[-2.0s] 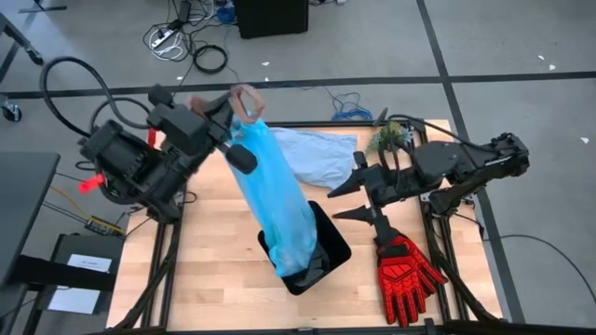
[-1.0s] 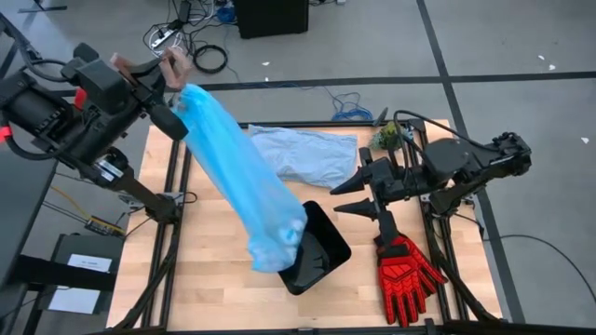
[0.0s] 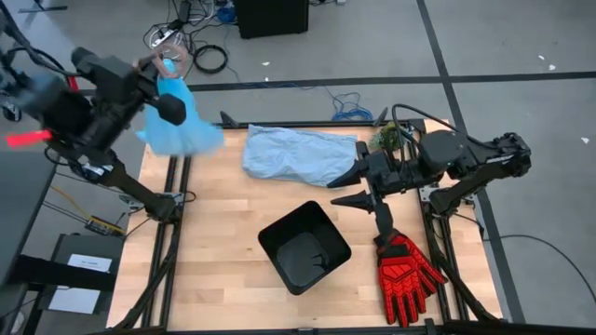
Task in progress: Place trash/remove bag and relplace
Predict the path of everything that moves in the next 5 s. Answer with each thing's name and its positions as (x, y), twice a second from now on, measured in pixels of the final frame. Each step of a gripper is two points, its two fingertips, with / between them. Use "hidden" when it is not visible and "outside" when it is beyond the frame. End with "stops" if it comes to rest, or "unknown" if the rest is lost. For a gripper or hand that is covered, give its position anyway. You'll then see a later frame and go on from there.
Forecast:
bright blue filled trash bag: (177, 119) (210, 144) (219, 163) (208, 159) (207, 163) (216, 174) (214, 174) (210, 174) stops
robot's left gripper: (165, 55)/(165, 55) (182, 85)/(182, 85) (194, 105)/(194, 105) (159, 87)/(159, 87) (169, 88)/(169, 88) (201, 138)/(205, 139) (210, 165)/(224, 172) (203, 178)/(223, 184) (204, 156)/(226, 160) (192, 143)/(214, 137) (189, 122)/(212, 118)
robot's right gripper: (331, 201)/(328, 187) (330, 204)/(326, 190) (333, 211)/(329, 197) (329, 201)/(326, 187) (326, 186)/(323, 173) (311, 159)/(311, 148) (301, 157)/(302, 150) (328, 152)/(329, 145) (326, 155)/(328, 150) (323, 149)/(324, 144) (324, 155)/(326, 149)

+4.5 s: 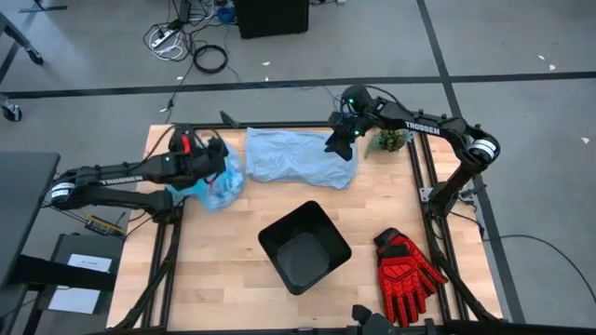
bright blue filled trash bag: (210, 174) (208, 171) (206, 168) (205, 165) stops
pale blue empty bin liner: (302, 156) (302, 156) (302, 156) (302, 156) (302, 156) (302, 156) (305, 155) (309, 154) (318, 142) (340, 142) (363, 152)
robot's left gripper: (192, 143)/(214, 137) (189, 122)/(212, 118) (163, 62)/(191, 61) (188, 103)/(213, 102) (216, 119)/(233, 117) (183, 126)/(205, 131) (224, 103)/(243, 109) (240, 111)/(258, 118) (245, 100)/(257, 104) (256, 82)/(267, 89) (271, 102)/(277, 111)
robot's right gripper: (323, 149)/(324, 144) (324, 155)/(326, 149) (325, 154)/(327, 147) (323, 151)/(325, 144) (325, 154)/(327, 147) (324, 155)/(326, 148) (324, 154)/(327, 148) (329, 156)/(329, 155) (341, 124)/(341, 124) (380, 138)/(380, 138) (415, 87)/(415, 87)

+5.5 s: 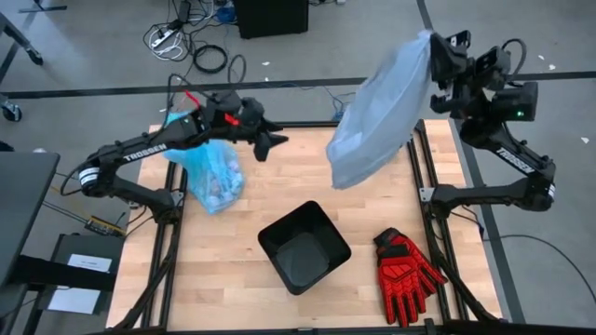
pale blue empty bin liner: (380, 114) (383, 81) (383, 82) (379, 83) (366, 88) (346, 106) (321, 127) (307, 130) (302, 131) (317, 137) (338, 127)
robot's left gripper: (283, 129)/(288, 139) (321, 133)/(322, 147) (331, 139)/(330, 159) (332, 144)/(329, 162) (325, 128)/(331, 138) (328, 138)/(328, 138) (318, 107)/(318, 107) (314, 100)/(314, 100) (314, 107)/(314, 107) (316, 108)/(318, 111) (310, 115)/(317, 127)
robot's right gripper: (433, 36)/(433, 36) outside outside outside outside (360, 57)/(361, 55) (360, 113)/(358, 101) (333, 143)/(331, 125) (320, 123)/(321, 118) (336, 102)/(336, 102) (360, 83)/(360, 83)

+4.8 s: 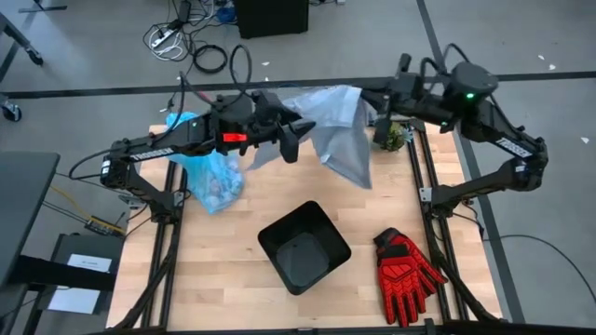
pale blue empty bin liner: (328, 128) (354, 125) (386, 133) (375, 160) (365, 189) (359, 216) (353, 243) (377, 245) (364, 255) (360, 261) (348, 259)
robot's left gripper: (308, 113)/(315, 123) (309, 121)/(317, 133) (294, 139)/(302, 151) (268, 161)/(275, 176) (259, 174)/(266, 190) (253, 178)/(260, 195) (234, 188)/(238, 199) (213, 207)/(214, 210) (215, 201)/(216, 203) (226, 216)/(227, 217) (220, 218)/(220, 218)
robot's right gripper: (352, 87)/(352, 87) (383, 75)/(383, 75) (421, 71)/(421, 71) (410, 85)/(410, 85) (439, 108)/(439, 108) (421, 163)/(421, 163) (426, 211)/(426, 211) (470, 192)/(470, 192) (458, 224)/(458, 224) (458, 220)/(458, 220) (388, 217)/(388, 217)

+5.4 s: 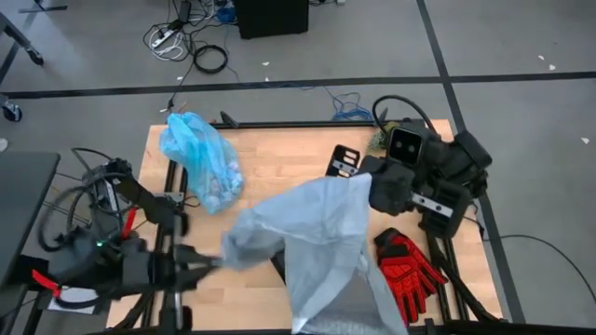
pale blue empty bin liner: (321, 248) (330, 239) (326, 250) (310, 270) (314, 256) (323, 241) (329, 240) (334, 238) (333, 240) stops
robot's left gripper: (232, 257)/(232, 257) (274, 234)/(274, 234) (226, 219)/(226, 219) (198, 251)/(198, 252) (246, 264)/(246, 264) (289, 267)/(289, 268) (316, 256)/(316, 257) (324, 243)/(324, 243) (316, 266)/(317, 266) (321, 267)/(328, 278) (306, 249)/(318, 268)
robot's right gripper: (356, 178)/(356, 178) (342, 180)/(342, 180) (379, 195)/(379, 195) (366, 249)/(366, 249) (341, 200)/(341, 200) (342, 202)/(342, 202) (365, 189)/(365, 189) (373, 192)/(373, 192) (343, 217)/(343, 217) (343, 225)/(343, 225) (348, 238)/(348, 238)

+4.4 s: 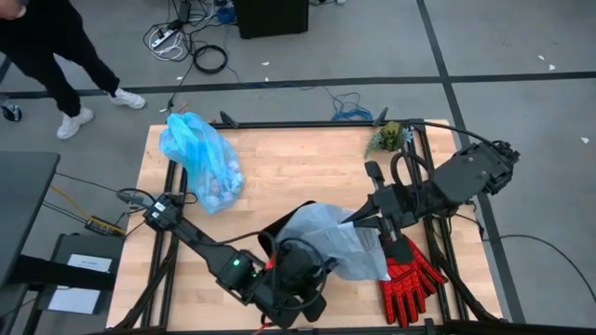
robot's left gripper: (320, 268)/(326, 275) (312, 255)/(323, 273) (306, 240)/(319, 258) (303, 243)/(316, 261) (292, 228)/(306, 242) (299, 228)/(309, 238) (289, 254)/(289, 254) (293, 261)/(293, 261) (282, 238)/(290, 248) (291, 226)/(303, 239) (298, 237)/(299, 238)
robot's right gripper: (343, 224)/(343, 224) (346, 235)/(346, 235) (339, 249)/(339, 249) (298, 210)/(298, 210) (291, 211)/(291, 211) (292, 228)/(291, 224) (307, 219)/(304, 209) (307, 208)/(305, 199) (306, 223)/(303, 215) (308, 229)/(305, 222) (307, 226)/(305, 220)

